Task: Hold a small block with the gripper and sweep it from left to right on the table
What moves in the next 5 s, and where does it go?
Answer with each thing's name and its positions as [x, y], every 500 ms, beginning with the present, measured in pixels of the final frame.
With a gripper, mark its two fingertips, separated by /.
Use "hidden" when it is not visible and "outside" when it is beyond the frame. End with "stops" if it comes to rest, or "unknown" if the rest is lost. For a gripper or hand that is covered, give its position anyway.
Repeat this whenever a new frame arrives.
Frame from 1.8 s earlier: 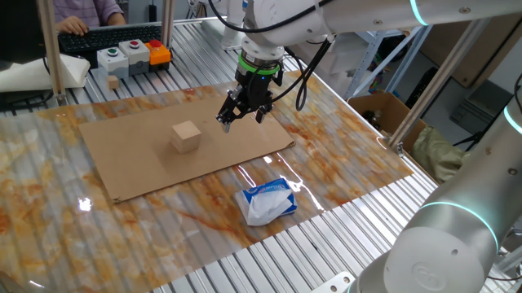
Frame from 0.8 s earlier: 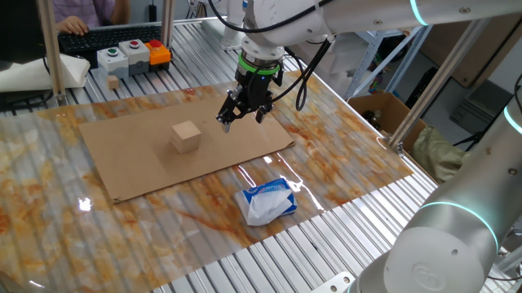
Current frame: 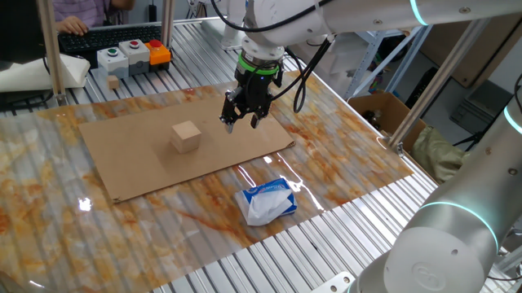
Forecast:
gripper: [227, 131]/[254, 126] [235, 131]/[245, 131] [238, 132]/[240, 132] [238, 133]/[238, 133] [238, 133]/[238, 133] [238, 131]/[238, 131] [238, 129]/[238, 129] [236, 130]/[236, 130] [235, 128]/[235, 128] [232, 122]/[232, 122] [230, 117]/[230, 117]

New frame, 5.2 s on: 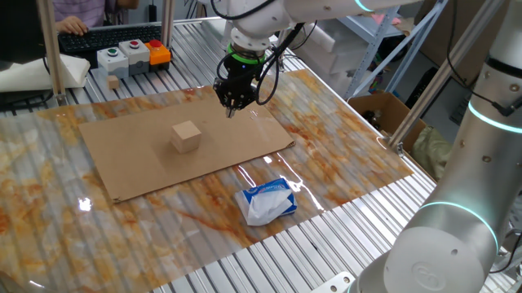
gripper: [229, 116]/[229, 116] [227, 115]/[227, 115] [227, 116]/[227, 116] [226, 117]/[226, 117] [226, 118]/[226, 118] [225, 119]/[225, 119] [224, 121]/[224, 121] [222, 121]/[222, 121] [217, 122]/[217, 122] [213, 123]/[213, 123] [209, 125]/[209, 125]

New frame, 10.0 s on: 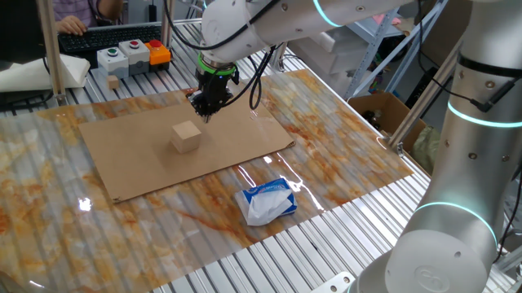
gripper: [204, 121]/[204, 121] [198, 117]/[198, 117] [195, 120]/[195, 120] [192, 122]/[192, 122] [189, 124]/[194, 123] [181, 127]/[200, 123] [176, 129]/[202, 123] stops

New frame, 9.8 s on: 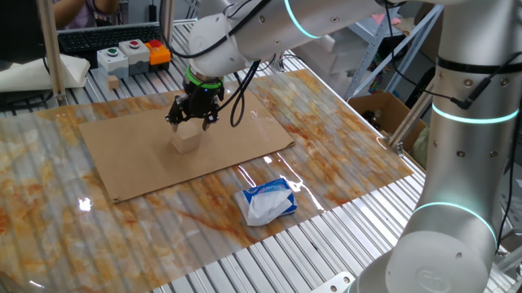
gripper: [176, 130]/[202, 129] [176, 130]/[202, 129] [176, 131]/[202, 129] [175, 132]/[201, 130] [174, 135]/[200, 132] [173, 137]/[199, 135] [172, 139]/[198, 137] [174, 139]/[195, 138] [169, 140]/[191, 138] [166, 142]/[188, 141] [166, 142]/[188, 141]

